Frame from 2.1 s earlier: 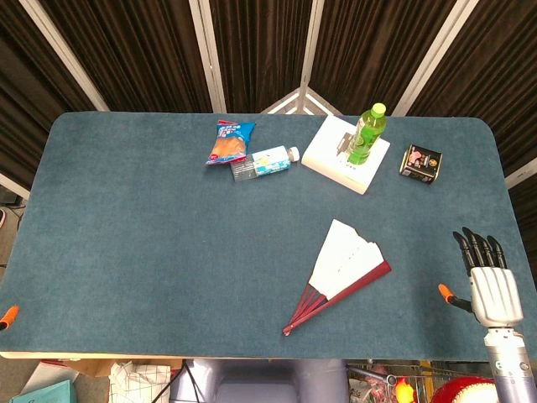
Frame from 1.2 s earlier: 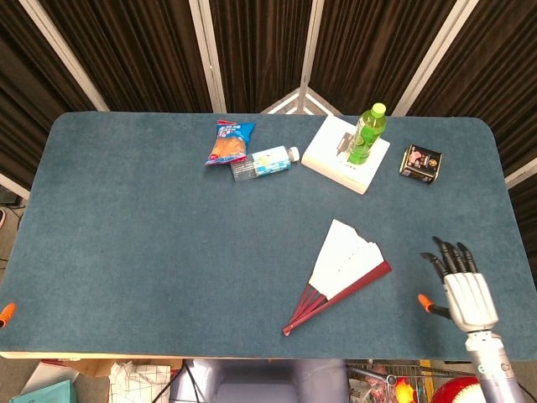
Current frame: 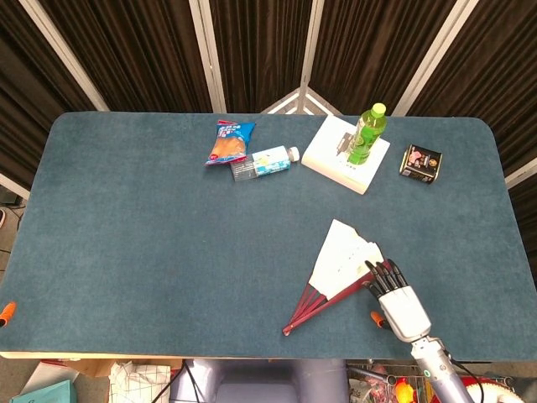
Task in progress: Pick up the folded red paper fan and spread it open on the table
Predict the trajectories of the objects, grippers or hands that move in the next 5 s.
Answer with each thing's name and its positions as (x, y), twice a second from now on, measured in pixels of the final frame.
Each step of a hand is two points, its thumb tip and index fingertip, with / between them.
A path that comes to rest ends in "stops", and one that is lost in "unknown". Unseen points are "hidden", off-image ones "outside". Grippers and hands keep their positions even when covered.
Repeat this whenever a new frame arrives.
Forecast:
red and white folding paper fan: (340, 271) (340, 271) (340, 271) (340, 271) (340, 269) (341, 266) (348, 262) (357, 253) (340, 245) (312, 218) (277, 214)
left robot hand: (13, 303)/(0, 252) (14, 303)/(0, 251) (15, 302)/(0, 251) (16, 302)/(1, 250) (17, 301)/(1, 250) (17, 301)/(1, 250) (22, 301)/(2, 249) (47, 304)/(34, 246) (71, 288)/(62, 232) (109, 274)/(103, 220) (152, 266)/(151, 215)
right robot hand: (373, 312)/(363, 284) (362, 307)/(355, 281) (352, 303)/(347, 281) (345, 299)/(341, 282) (344, 293)/(341, 280) (343, 290)/(341, 279) (348, 285)/(347, 275) (353, 271)/(351, 261) (340, 254)/(338, 243) (311, 231)/(309, 219) (277, 225)/(277, 212)

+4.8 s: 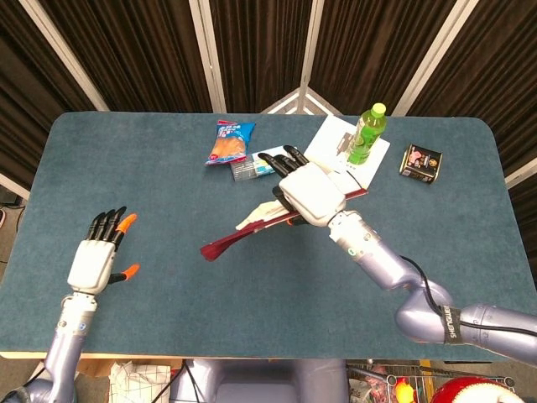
red and white folding paper fan: (289, 211) (258, 218) (247, 225) (249, 226) (259, 221) (270, 206) (283, 195) (304, 192) (317, 191) (318, 194) (310, 191)
left robot hand: (138, 266)/(135, 215) (175, 266)/(175, 216) (200, 254)/(196, 217) (207, 245)/(208, 226) (204, 240)/(205, 226) (197, 230)/(196, 217) (201, 226)/(201, 216) (212, 228)/(212, 221) (217, 230)/(216, 224) stops
right robot hand: (289, 222)/(288, 210) (260, 229)/(260, 216) (250, 240)/(250, 226) (252, 241)/(253, 228) (265, 238)/(266, 225) (294, 223)/(295, 210) (328, 209)/(329, 197) (359, 205)/(360, 193) (377, 204)/(380, 193) (387, 207)/(389, 196) (402, 209)/(392, 157)

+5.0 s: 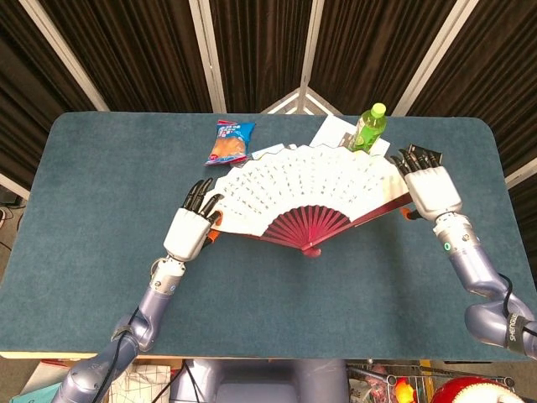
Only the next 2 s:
red and white folding paper fan: (310, 191) (294, 197) stops
left robot hand: (218, 231)/(218, 224) (212, 236)/(222, 214) (200, 236)/(217, 197) (181, 241)/(195, 207) (126, 258)/(133, 206)
right robot hand: (402, 209)/(392, 157) (428, 206)/(421, 154) (430, 207)/(424, 155) (428, 212)/(423, 159) (418, 221)/(418, 165)

